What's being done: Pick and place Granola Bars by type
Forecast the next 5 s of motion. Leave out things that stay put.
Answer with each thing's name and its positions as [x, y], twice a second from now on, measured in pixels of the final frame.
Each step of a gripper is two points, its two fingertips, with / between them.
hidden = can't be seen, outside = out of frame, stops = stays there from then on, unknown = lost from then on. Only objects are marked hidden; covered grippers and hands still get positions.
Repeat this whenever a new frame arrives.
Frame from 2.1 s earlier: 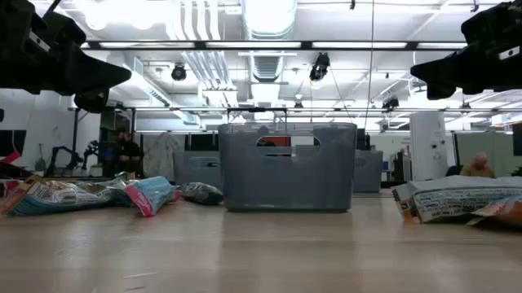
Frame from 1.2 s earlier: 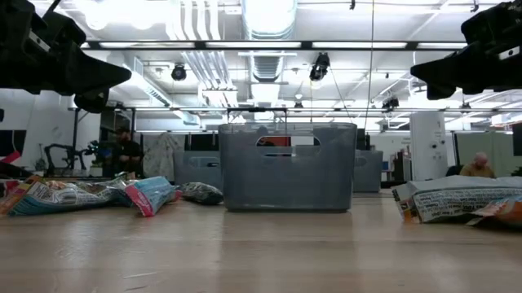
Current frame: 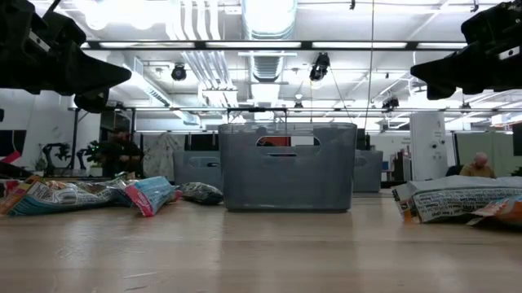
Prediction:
robot's left gripper: [130, 91]/[130, 91] [130, 91]/[130, 91] [130, 91]/[130, 91] [133, 38]/[133, 38] [127, 7]/[127, 7] outside outside outside outside outside outside
robot's right gripper: [411, 72]/[411, 72] [411, 72]/[411, 72] [410, 67]/[410, 67] [412, 30]/[412, 30] [416, 16]/[416, 16] outside outside outside outside outside outside

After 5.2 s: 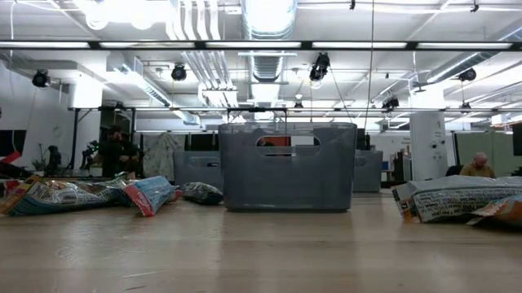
robot's right gripper: outside outside outside [438, 12]/[438, 12] [459, 30]/[459, 30] [486, 82]/[486, 82] [511, 101]/[499, 115] [506, 120]/[491, 138] [503, 165]/[485, 173] [492, 183]/[474, 188] [478, 180]/[459, 186]

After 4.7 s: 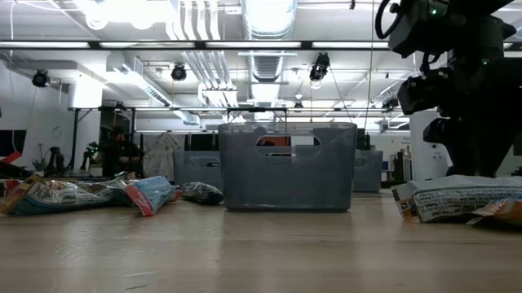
robot's right gripper: [485, 177]/[466, 183] [484, 189]/[462, 194] [491, 204]/[467, 204] [489, 205]/[468, 205] [480, 206]/[464, 205] [475, 206]/[463, 204] [477, 213]/[467, 210] [476, 210]/[471, 209] [476, 209]/[473, 209] [482, 199]/[479, 200] [442, 161]/[441, 164]

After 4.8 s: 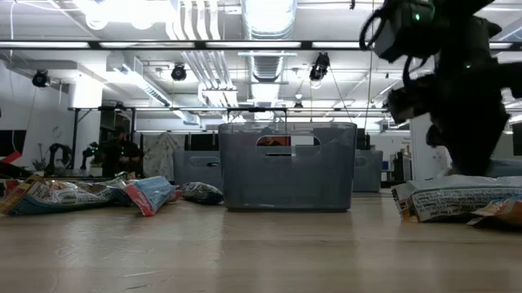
blue granola bar with orange ends: [501, 173] [434, 120] [395, 112] [363, 107] hidden hidden hidden hidden hidden hidden hidden
robot's right gripper: [469, 183]/[466, 185] [391, 124]/[392, 128] [349, 101]/[351, 104] [345, 110]/[349, 112] [332, 118]/[336, 121] [330, 144]/[334, 146] [329, 149]/[338, 152] [329, 127]/[336, 130] [335, 64]/[335, 65] outside outside

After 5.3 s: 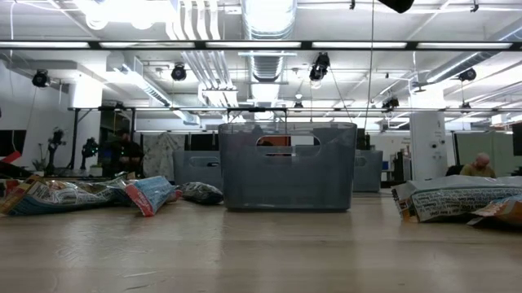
robot's left gripper: outside outside outside outside outside [162, 6]/outside [149, 8]/outside [129, 31]/[131, 22] [107, 76]/[106, 71] [85, 130]/[83, 127] [78, 139]/[76, 138]

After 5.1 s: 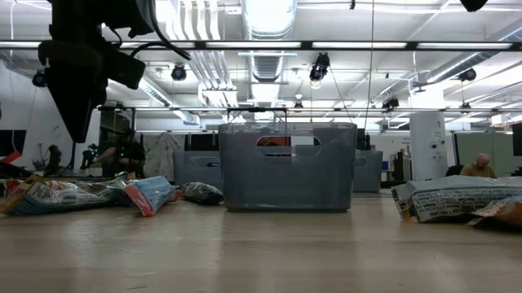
granola bar with red ends: [62, 193] [62, 193] [62, 193] [62, 193] [62, 193] [62, 193] [62, 193] [62, 193] [63, 190] [74, 172] [119, 134]
robot's left gripper: [78, 140]/[75, 137] [78, 140]/[78, 138] [73, 151]/[71, 151] [67, 174]/[67, 175] [56, 188]/[57, 190] [41, 197]/[41, 200] [42, 197]/[41, 200] [40, 198]/[40, 199] [41, 197]/[41, 198] [41, 180]/[40, 181] [94, 144]/[94, 143]

